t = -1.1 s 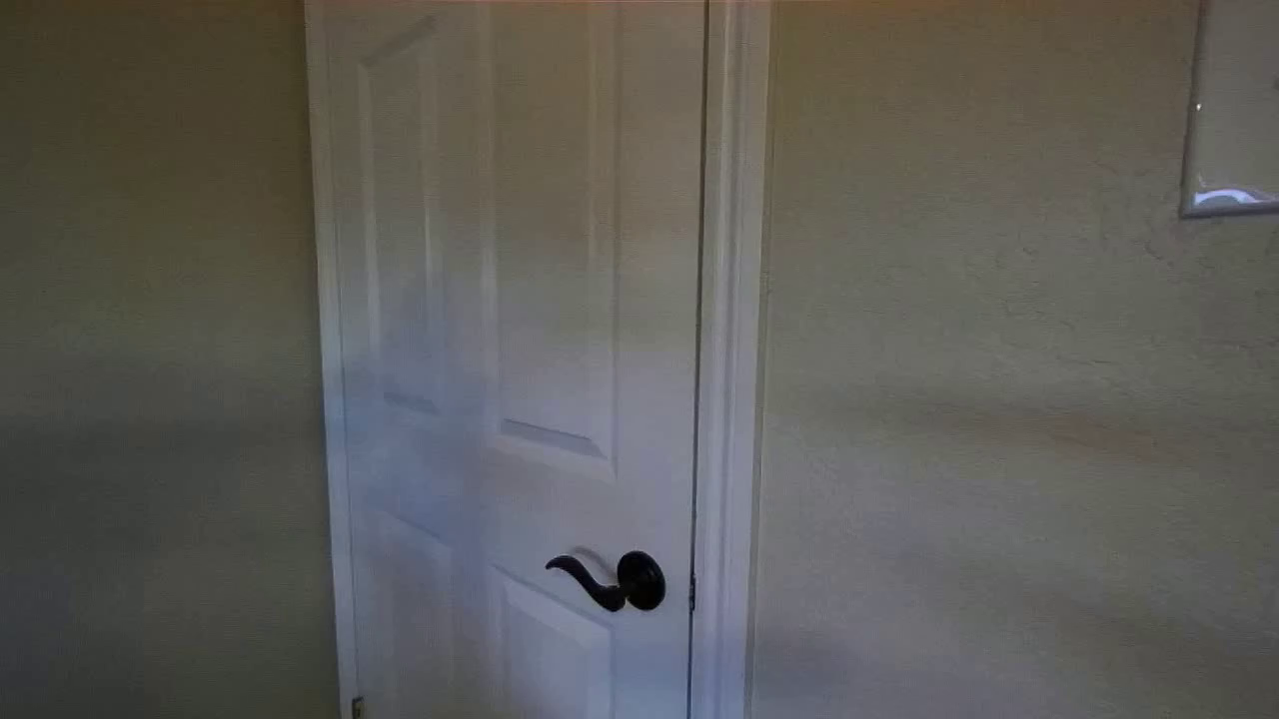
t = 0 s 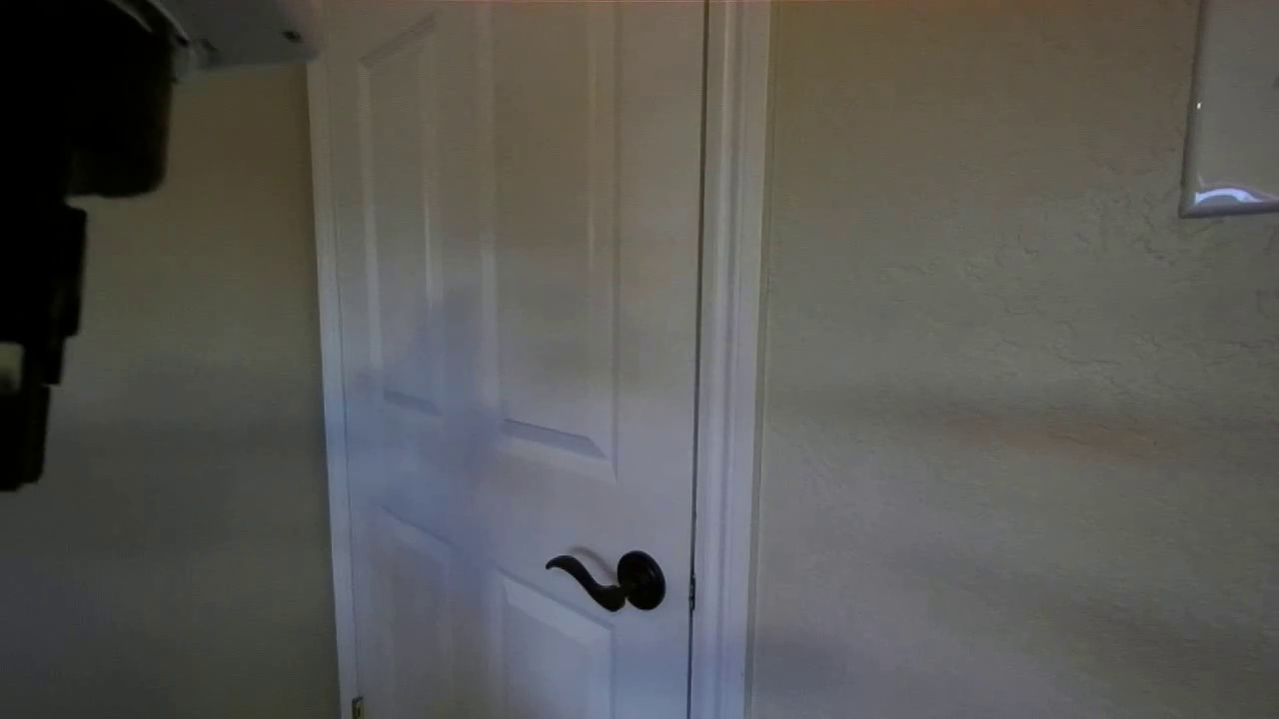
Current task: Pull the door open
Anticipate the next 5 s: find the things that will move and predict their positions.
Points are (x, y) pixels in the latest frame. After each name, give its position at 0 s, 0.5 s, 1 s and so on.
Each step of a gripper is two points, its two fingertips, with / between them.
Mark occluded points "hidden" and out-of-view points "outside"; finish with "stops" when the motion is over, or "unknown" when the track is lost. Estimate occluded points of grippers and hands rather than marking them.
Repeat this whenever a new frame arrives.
gripper: outside (203, 501)/(216, 468) (211, 498)/(225, 464) (270, 595)/(312, 530) (292, 614)/(338, 546) (331, 642)/(384, 569) (436, 652)/(491, 579) (473, 628)/(531, 564) (502, 595)/(550, 538) (533, 596)/(569, 548) (562, 572)/(586, 534)

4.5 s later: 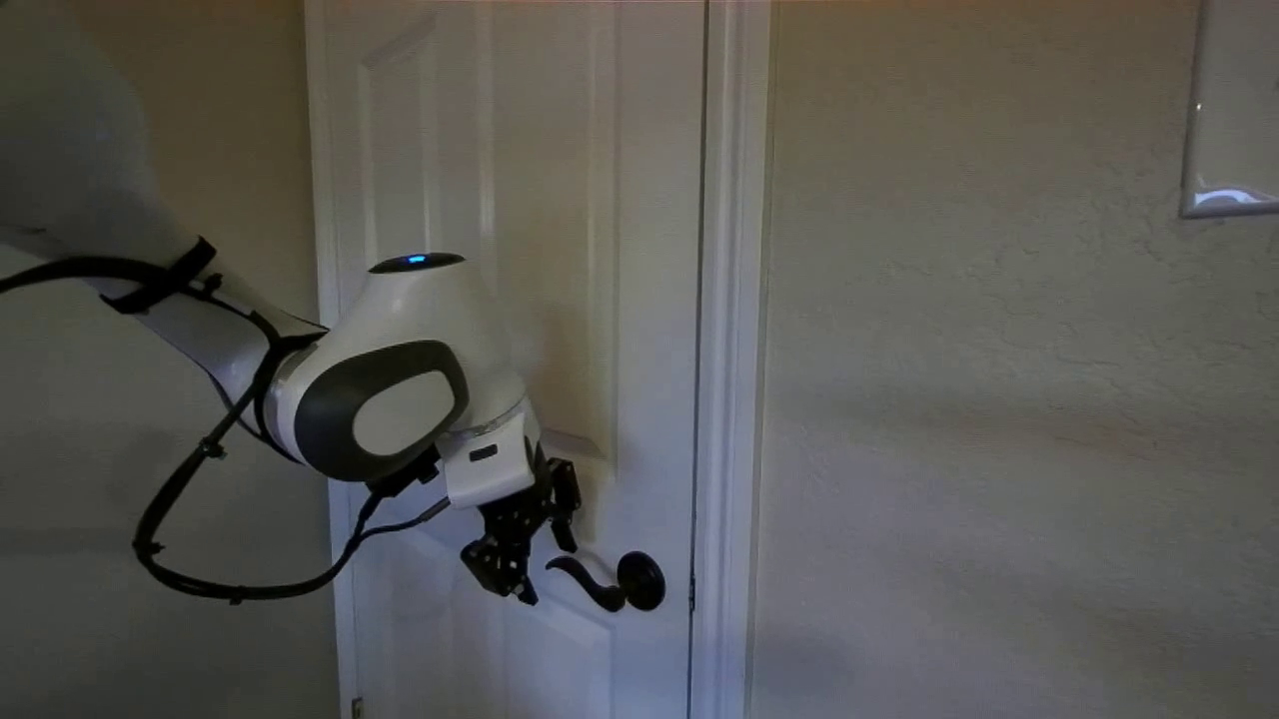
white panel door: (518, 355) (518, 355) (518, 355) (518, 355) (518, 355) (516, 355) (514, 355) (489, 355) (448, 355) (418, 355) (398, 355)
gripper: (530, 597)/(568, 548) (561, 573)/(586, 535) (554, 593)/(581, 556) (567, 578)/(578, 561) (565, 590)/(576, 573) (569, 625)/(577, 606) (560, 637)/(567, 618) (498, 645)/(509, 625) (398, 609)/(401, 604) (311, 543)/(342, 504) (140, 504)/(223, 438)

